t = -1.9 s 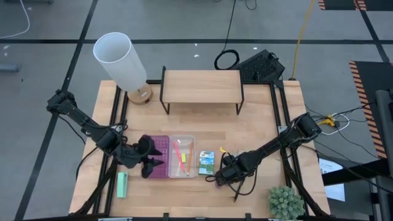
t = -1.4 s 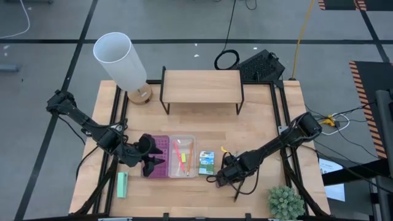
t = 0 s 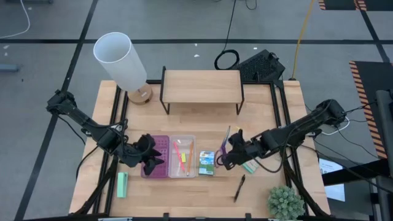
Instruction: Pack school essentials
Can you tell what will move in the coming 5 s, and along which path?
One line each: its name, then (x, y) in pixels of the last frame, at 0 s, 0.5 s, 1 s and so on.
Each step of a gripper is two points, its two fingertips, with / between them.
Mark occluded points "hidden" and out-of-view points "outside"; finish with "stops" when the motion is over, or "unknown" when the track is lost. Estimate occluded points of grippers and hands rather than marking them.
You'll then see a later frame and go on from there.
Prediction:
purple-handled scissors: (222, 150) (211, 134) (203, 126) (202, 124) (200, 124) (188, 131) (177, 139) (179, 154) (181, 155) (185, 153) (184, 157)
robot's left gripper: (162, 155)/(164, 162) (171, 158)/(172, 165) (182, 138)/(185, 152) (196, 129)/(203, 139) (200, 127)/(203, 130) (193, 129)/(194, 130) (173, 144)/(174, 145) (176, 162)/(177, 162) (179, 161)/(180, 161) (186, 157)/(187, 157) (182, 160)/(184, 160)
robot's right gripper: (227, 158)/(227, 158) (214, 140)/(214, 140) (205, 134)/(205, 134) (205, 129)/(205, 129) (204, 128)/(204, 128) (203, 132)/(207, 127) (210, 136)/(215, 126) (214, 133)/(217, 122) (215, 132)/(218, 122) (218, 131)/(222, 122) (225, 128)/(227, 120)

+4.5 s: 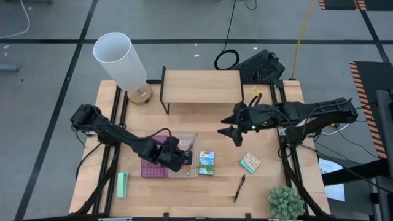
purple-handled scissors: (185, 153) (184, 157) (182, 159) (181, 157) (182, 155) (182, 157) (182, 159) stops
robot's left gripper: (186, 157)/(187, 157) (182, 160)/(184, 160) (180, 163)/(180, 163) (176, 159)/(177, 159) (181, 159)/(182, 159) (181, 165)/(182, 165) (180, 162)/(182, 163) (174, 160)/(180, 162) (172, 156)/(176, 158) (172, 145)/(175, 147) (170, 152)/(172, 154)
robot's right gripper: (218, 131)/(222, 122) (225, 128)/(227, 120) (226, 129)/(227, 119) (227, 131)/(228, 120) (228, 131)/(228, 120) (229, 132)/(229, 121) (229, 132)/(229, 120) (229, 132)/(229, 120) (229, 132)/(230, 121) (232, 133)/(234, 123) (230, 138)/(237, 135)

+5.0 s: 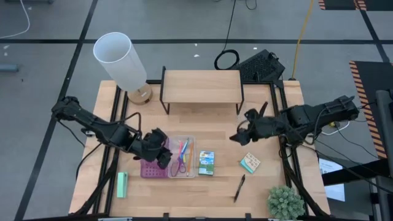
robot's left gripper: (170, 152)/(172, 154) (167, 160)/(169, 163) (167, 160)/(168, 163) (167, 160)/(169, 163) (167, 160)/(169, 163) (167, 159)/(169, 162) (167, 159)/(169, 162) (169, 154)/(172, 156) stops
robot's right gripper: (230, 138)/(237, 135) (231, 169)/(239, 168) (230, 182)/(239, 181) (240, 179)/(250, 177) (249, 174)/(259, 170) (254, 167)/(261, 161) (251, 169)/(258, 162) (237, 178)/(246, 176) (239, 186)/(248, 187) (237, 188)/(244, 189) (238, 182)/(244, 182)

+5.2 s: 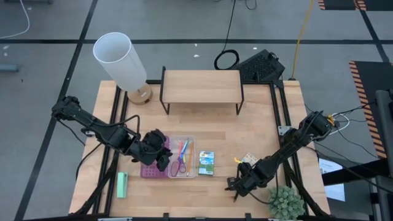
black pen: (239, 188) (238, 188) (235, 183) (227, 172) (218, 156) (213, 133) (212, 123) (211, 120) (211, 120) (200, 132) (189, 144)
robot's left gripper: (170, 151)/(173, 154) (170, 151)/(173, 154) (170, 152)/(172, 155) (172, 156)/(177, 160) (189, 150)/(195, 158) (200, 134)/(207, 143) (208, 127)/(213, 134) (213, 129)/(215, 132) (213, 130)/(214, 131) (203, 144)/(204, 145) (189, 153)/(190, 154)
robot's right gripper: (239, 181)/(243, 180) (239, 180)/(240, 180) (235, 181)/(236, 180) (226, 173)/(227, 172) (218, 156)/(218, 156) (213, 130)/(213, 130) (212, 121)/(212, 121) (212, 118)/(212, 118) (212, 120)/(213, 118) (230, 127)/(235, 119) (242, 126)/(245, 117)

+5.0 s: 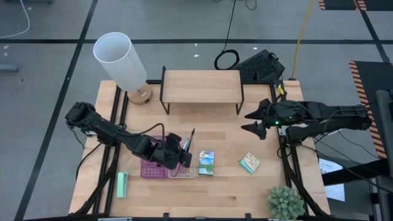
black pen: (189, 144) (189, 150) (189, 157) stops
robot's left gripper: (189, 153)/(190, 154) (188, 166)/(189, 166) (187, 165)/(189, 165) (184, 164)/(189, 164) (185, 155)/(190, 156) (176, 149)/(181, 152) (169, 155)/(173, 159) stops
robot's right gripper: (242, 126)/(245, 117) (246, 128)/(248, 118) (247, 129)/(248, 119) (248, 133)/(249, 123) (246, 131)/(248, 125) (226, 137)/(233, 137) (211, 153)/(220, 153) (197, 154)/(209, 154) (197, 168)/(212, 165) (199, 167)/(213, 163) (198, 164)/(213, 161)

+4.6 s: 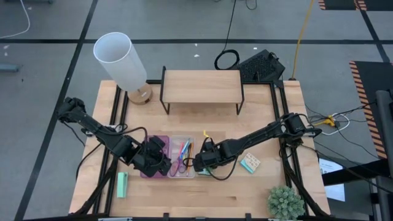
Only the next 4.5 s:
robot's right gripper: (199, 167)/(213, 163) (198, 163)/(213, 159) (202, 162)/(216, 158) (202, 163)/(217, 160) (204, 163)/(218, 159) (203, 165)/(217, 161) (204, 161)/(219, 159) (201, 159)/(216, 159) (203, 161)/(217, 161) (201, 159)/(215, 160)

